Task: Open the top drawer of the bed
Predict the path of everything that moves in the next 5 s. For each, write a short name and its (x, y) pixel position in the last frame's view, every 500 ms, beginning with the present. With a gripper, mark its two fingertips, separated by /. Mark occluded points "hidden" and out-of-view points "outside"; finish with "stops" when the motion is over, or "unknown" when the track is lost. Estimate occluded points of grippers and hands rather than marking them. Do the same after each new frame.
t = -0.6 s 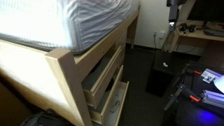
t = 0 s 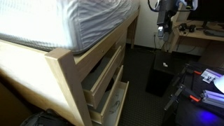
black robot gripper: (160, 38)/(166, 41) (145, 47)/(154, 51) (130, 54)/(143, 60) (124, 54)/(136, 60) (117, 54)/(131, 60) (114, 56)/(128, 62) (112, 58)/(125, 64) (112, 61)/(123, 67) (111, 62)/(122, 68) (110, 61)/(120, 67) (108, 59)/(119, 66)

